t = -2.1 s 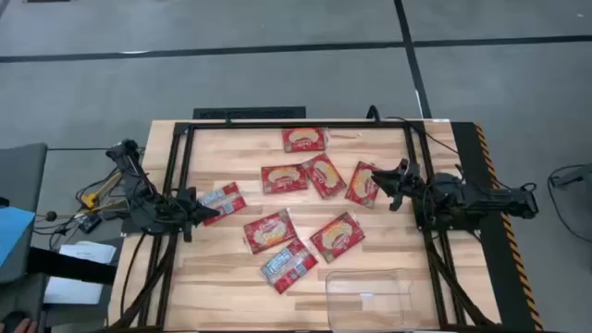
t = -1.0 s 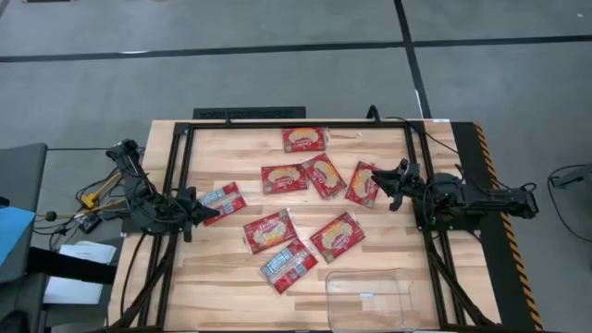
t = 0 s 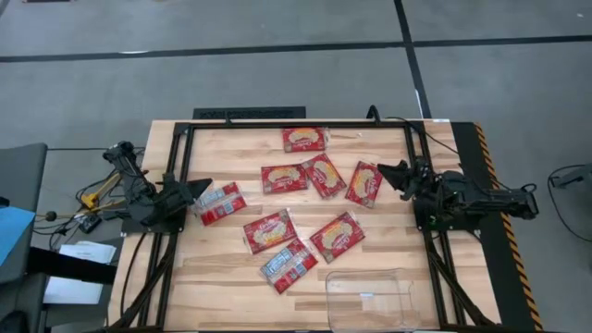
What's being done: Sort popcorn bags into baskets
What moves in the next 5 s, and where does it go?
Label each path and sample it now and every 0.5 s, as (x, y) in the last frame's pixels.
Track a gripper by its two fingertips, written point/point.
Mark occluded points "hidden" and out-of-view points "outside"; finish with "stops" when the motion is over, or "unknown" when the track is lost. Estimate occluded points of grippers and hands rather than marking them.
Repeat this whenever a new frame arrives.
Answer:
robot's left gripper: (211, 179)/(211, 179) (206, 156)/(202, 156) (201, 164)/(206, 168) (227, 181)/(230, 181) (287, 157)/(292, 159) (335, 165)/(340, 166) (351, 172)/(354, 175) (353, 179)/(354, 179) (328, 165)/(328, 165) (324, 148)/(324, 148) (316, 149)/(316, 149)
robot's right gripper: (378, 167)/(377, 164) (388, 156)/(389, 153) (350, 150)/(354, 144) (357, 162)/(364, 156) (382, 177)/(399, 174) (378, 177)/(395, 179) (377, 175)/(394, 177) (376, 175)/(392, 176) (371, 176)/(387, 177) (363, 181)/(374, 182) (368, 176)/(368, 176)

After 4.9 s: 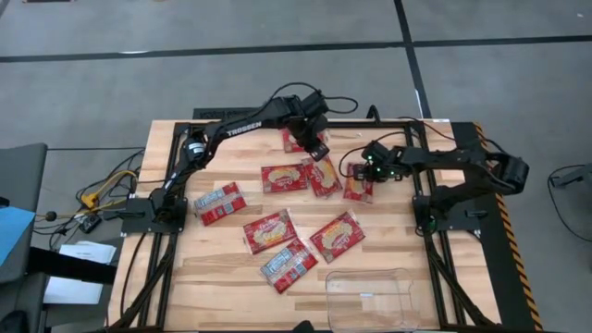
red popcorn bag: (360, 183) (359, 181) (373, 241) (379, 279) (378, 298) (372, 297) stops
robot's left gripper: (319, 150)/(319, 150) (294, 140)/(294, 140) (260, 111)/(260, 111) (250, 115)/(250, 115) (246, 119)/(246, 119) (246, 119)/(246, 119) (252, 136)/(255, 142) (300, 210)/(302, 219) (316, 226)/(317, 230) (316, 242)/(316, 242) (312, 243)/(312, 244)
robot's right gripper: (368, 178)/(368, 178) (362, 172)/(363, 172) (375, 230)/(375, 229) (371, 280)/(371, 279) (370, 291)/(370, 291) (364, 291)/(362, 287) (359, 283)/(354, 266) (363, 227)/(371, 215) (358, 221)/(367, 211) (359, 220)/(369, 212) (355, 225)/(366, 217)

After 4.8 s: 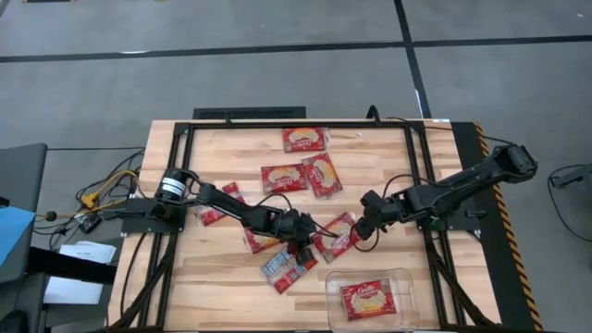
red popcorn bag: (338, 237) (341, 235) (341, 236) (338, 236) (337, 228) (347, 238) (359, 262) (363, 280) (367, 298) (369, 302) (371, 302)
robot's left gripper: (313, 241)/(313, 242) (313, 240)/(313, 240) (313, 236)/(314, 236) (313, 234)/(314, 234) (306, 219)/(306, 220) (287, 185)/(287, 185) (283, 183)/(284, 183) (283, 183)/(283, 183) (283, 184)/(283, 184) (274, 205)/(274, 205) (261, 258)/(261, 258)
robot's right gripper: (356, 226)/(365, 219) (355, 226)/(368, 217) (348, 233)/(357, 225) (353, 230)/(354, 229) (349, 218)/(349, 218) (363, 225)/(363, 225) (382, 267)/(382, 267) (383, 286)/(383, 286) (384, 295)/(387, 293) (386, 289)/(395, 281) (350, 250)/(357, 239)

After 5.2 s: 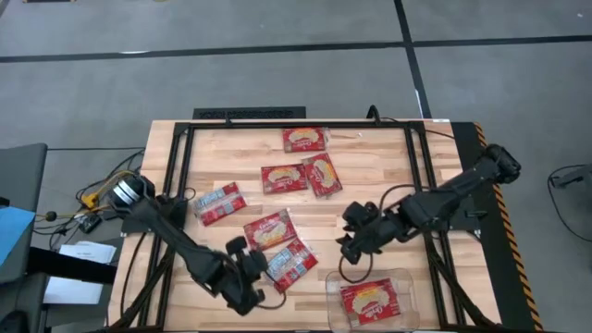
red and blue popcorn bag: (289, 265) (289, 265) (294, 261) (302, 255) (303, 254) (305, 255) (306, 255) (307, 255) (309, 255) (313, 236) (345, 232)
robot's left gripper: (264, 269)/(264, 269) (272, 288)/(272, 288) (275, 275)/(275, 275) (282, 265)/(282, 265) (290, 268)/(290, 268) (287, 271)/(287, 271) (287, 270)/(287, 270) (288, 268)/(288, 268) (291, 264)/(291, 264) (289, 249)/(289, 249) (274, 213)/(274, 213)
robot's right gripper: (336, 241)/(344, 229) (329, 240)/(336, 229) (319, 251)/(326, 240) (316, 245)/(323, 234) (320, 245)/(327, 234) (323, 246)/(332, 234) (319, 235)/(326, 221) (315, 246)/(321, 232) (317, 250)/(319, 244) (320, 233)/(320, 232) (358, 232)/(358, 231)

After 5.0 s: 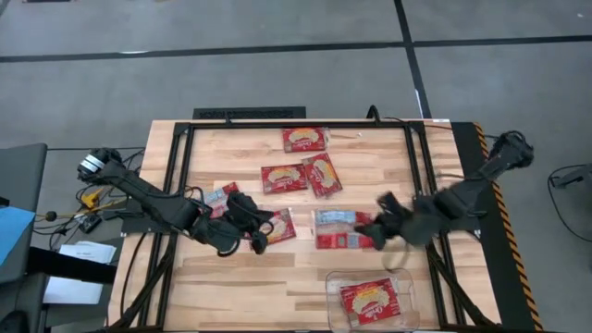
red and blue popcorn bag: (343, 229) (367, 273) (375, 299) (372, 301) (370, 302) stops
red popcorn bag: (269, 228) (269, 228) (269, 228) (269, 228) (269, 228) (269, 228) (269, 228) (271, 228) (272, 228) (273, 228) (280, 223)
robot's left gripper: (275, 214)/(275, 214) (273, 211)/(273, 211) (273, 211)/(273, 211) (272, 210)/(272, 210) (266, 224)/(266, 224) (253, 239)/(253, 239) (246, 235)/(246, 235) (255, 240)/(255, 240) stops
robot's right gripper: (355, 230)/(355, 229) (380, 278)/(380, 278) (383, 294)/(385, 294) (380, 300)/(383, 297) (386, 298)/(394, 287) (365, 242)/(374, 233) (320, 222)/(329, 212) (311, 222)/(319, 213) (305, 220)/(313, 212) (290, 223)/(299, 216) (283, 228)/(291, 221)

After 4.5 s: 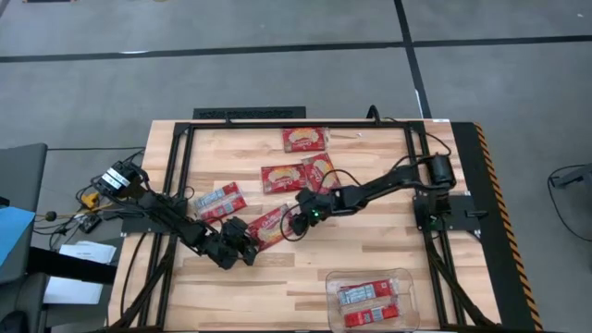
red popcorn bag: (273, 228) (280, 223) (287, 218) (302, 222) (349, 266) (370, 290) (372, 301) stops
red and blue popcorn bag: (220, 203) (220, 203) (220, 203) (220, 203) (220, 203) (220, 203) (220, 203) (220, 203) (220, 203) (229, 208) (258, 226)
robot's left gripper: (254, 241)/(254, 241) (255, 241)/(255, 241) (259, 242)/(259, 242) (264, 231)/(264, 231) (263, 218)/(263, 218) (264, 215)/(264, 215) (264, 215)/(264, 215) (263, 223)/(263, 223) (219, 208)/(219, 208) (219, 212)/(219, 212) (264, 242)/(264, 242)
robot's right gripper: (289, 224)/(299, 216) (284, 227)/(291, 221) (289, 223)/(290, 223) (318, 213)/(318, 212) (379, 261)/(379, 261) (386, 291)/(387, 291) (390, 298)/(393, 296) (400, 307)/(406, 299) (364, 254)/(368, 247) (355, 243)/(359, 236) (343, 240)/(347, 233)

